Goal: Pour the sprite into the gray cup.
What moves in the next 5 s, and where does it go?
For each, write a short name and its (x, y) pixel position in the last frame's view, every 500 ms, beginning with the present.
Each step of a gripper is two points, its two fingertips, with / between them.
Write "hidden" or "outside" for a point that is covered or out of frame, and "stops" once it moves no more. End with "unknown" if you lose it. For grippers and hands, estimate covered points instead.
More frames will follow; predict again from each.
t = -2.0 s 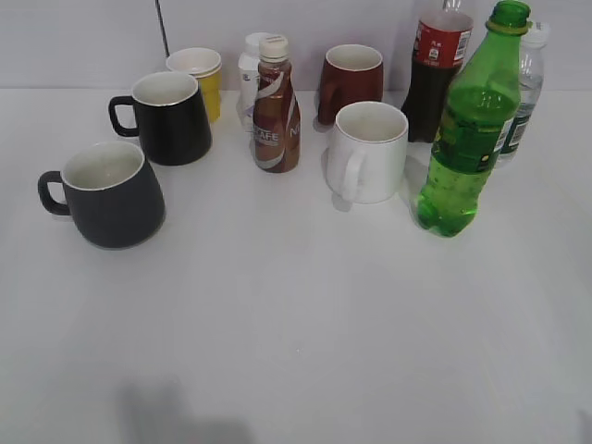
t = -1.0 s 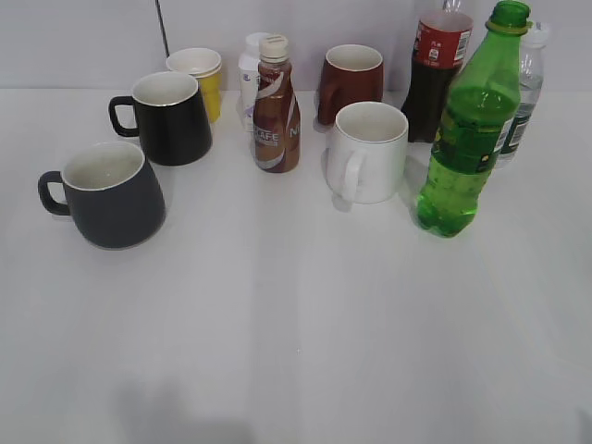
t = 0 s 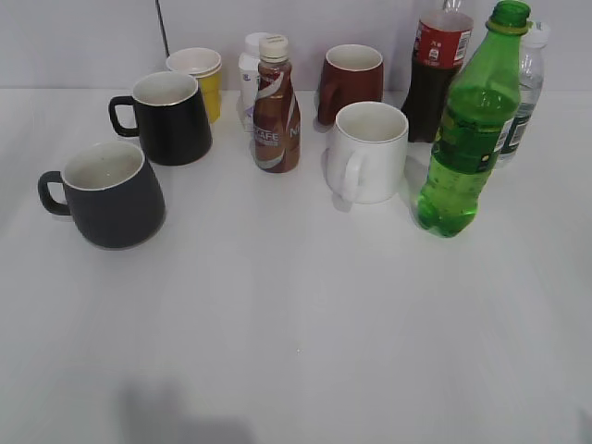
gray mug: (108, 194) (108, 194) (109, 194) (111, 193) (113, 192) (117, 190) (114, 183) (107, 176) (102, 172) (100, 176) (123, 187)
robot's left gripper: outside outside (21, 183)/(43, 187) (39, 186)/(60, 192) (47, 181)/(69, 187) (60, 170)/(77, 176) (69, 172)/(74, 173) (55, 128)/(60, 130) (49, 137)/(55, 140) stops
robot's right gripper: outside outside outside outside outside outside outside outside outside (497, 179)/(550, 166) (444, 171)/(499, 160)

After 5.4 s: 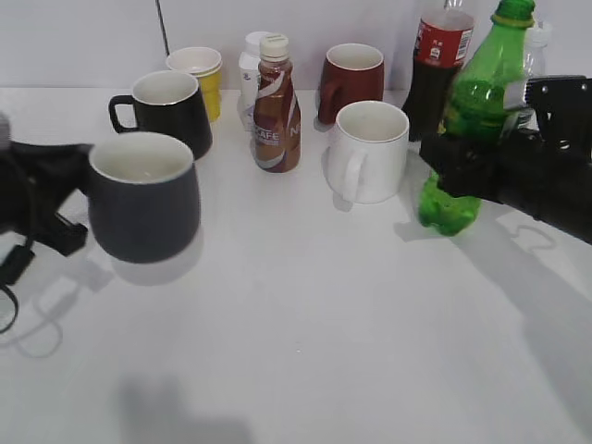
gray mug: (140, 195) (204, 202) (247, 206) (267, 216) (271, 216) (272, 217) (272, 219) (272, 219) (226, 163) (185, 152) (158, 176)
green Sprite bottle: (475, 120) (435, 88) (408, 71) (403, 83) (403, 92) (402, 97) (402, 98) (401, 87) (418, 55) (439, 59) (458, 84)
robot's left gripper: (91, 149)/(96, 152) (164, 169)/(168, 173) (204, 144)/(208, 148) (228, 151)/(233, 156) (231, 149)/(235, 154) (231, 148)/(236, 153) (231, 149)/(236, 154) (231, 149)/(236, 154) (210, 121)/(215, 125) (100, 91)/(105, 92) (109, 153)/(114, 154)
robot's right gripper: (426, 144)/(461, 138) (423, 133)/(457, 103) (396, 91)/(416, 40) (403, 94)/(412, 39) (404, 90)/(405, 35) (404, 86)/(402, 32) (405, 85)/(401, 31) (404, 85)/(404, 29) (394, 80)/(422, 34) (404, 104)/(443, 91) (409, 104)/(449, 93)

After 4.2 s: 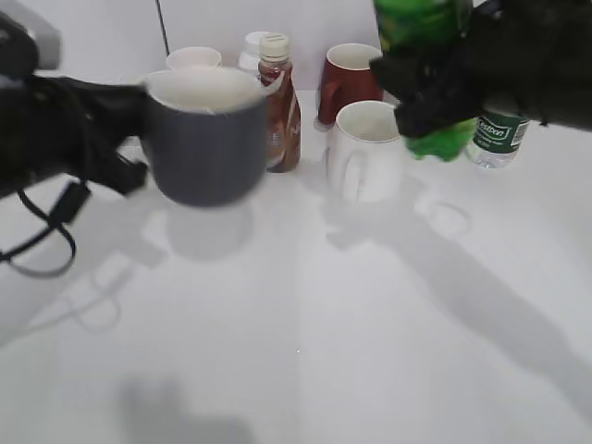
gray mug: (203, 135) (176, 160) (150, 184) (150, 191) (151, 198) stops
green Sprite bottle: (426, 42) (445, 67) (464, 92) (484, 92) (504, 92) (508, 113) (503, 141) (499, 143) stops
robot's left gripper: (163, 97)/(168, 101) (109, 112)/(114, 113) (99, 165)/(104, 166) (87, 175)/(103, 180) (59, 171)/(81, 177) (31, 133)/(55, 139) (23, 123)/(48, 129) outside outside stops
robot's right gripper: (383, 56)/(423, 26) (410, 112)/(450, 101) (409, 104)/(449, 93) (409, 104)/(449, 93) (464, 91)/(506, 86) (462, 138)/(501, 135) (454, 132)/(515, 124) (500, 15)/outside outside outside outside

